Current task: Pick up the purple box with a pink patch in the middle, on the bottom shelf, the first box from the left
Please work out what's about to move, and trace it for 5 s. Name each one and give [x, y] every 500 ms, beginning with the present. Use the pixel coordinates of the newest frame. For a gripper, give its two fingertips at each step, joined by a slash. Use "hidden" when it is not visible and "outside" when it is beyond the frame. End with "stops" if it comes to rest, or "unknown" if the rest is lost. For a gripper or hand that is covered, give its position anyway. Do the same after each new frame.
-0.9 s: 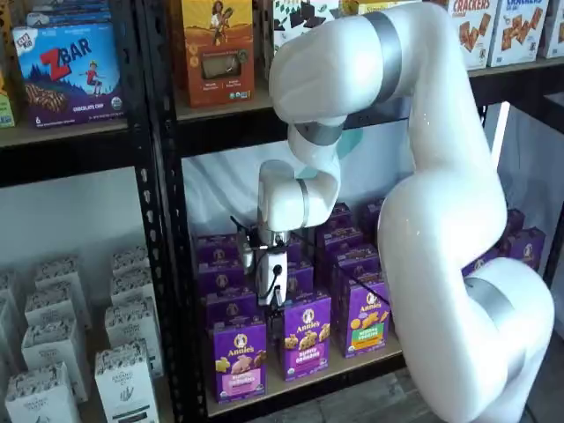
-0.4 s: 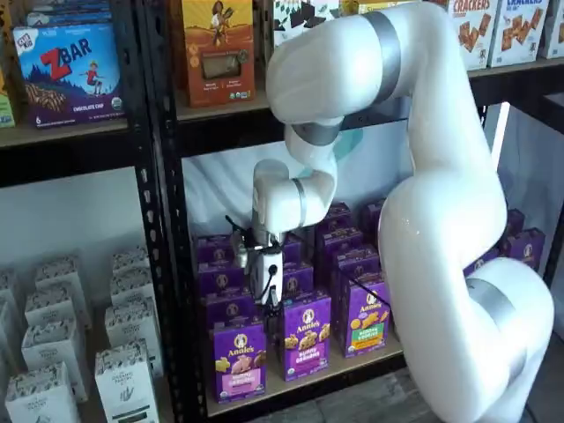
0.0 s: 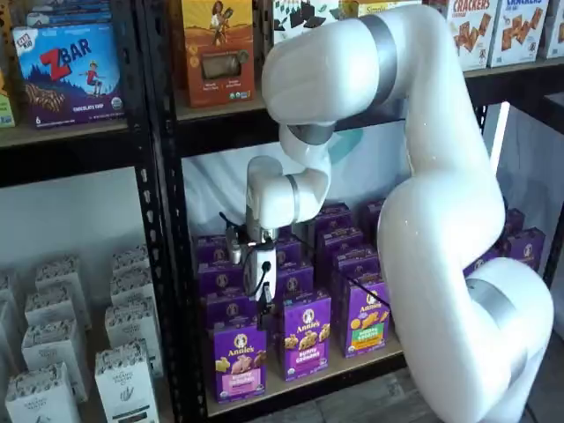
purple Annie's box with pink patch: [239, 361] [239, 361] [239, 361] [239, 361] [239, 361] [239, 361] [239, 363] [239, 364] [241, 366] [248, 371] [256, 375]
white gripper with black fingers: [265, 331]/[256, 313] [258, 333]/[249, 315] [256, 338]/[248, 320] [255, 344]/[246, 325] [255, 349]/[247, 330] [256, 353]/[248, 335] [256, 354]/[251, 343] [254, 354]/[250, 345] [255, 354]/[252, 344] [260, 355]/[256, 345] [265, 356]/[262, 347]

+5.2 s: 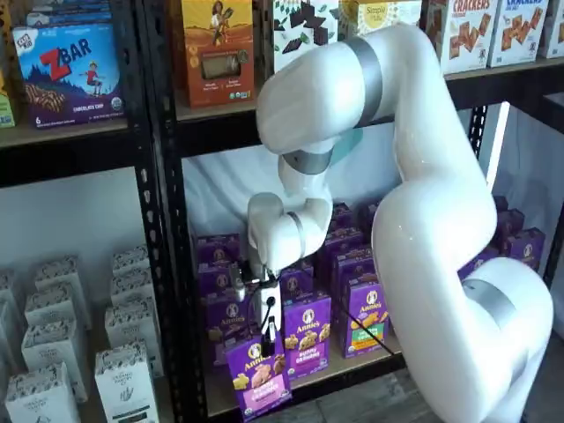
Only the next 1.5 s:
purple Annie's box with pink patch: [258, 376] [268, 376] [284, 376] [292, 364]
white gripper with black fingers: [268, 357]/[264, 347] [278, 357]/[274, 347] [294, 355]/[290, 345] [305, 341]/[301, 332]

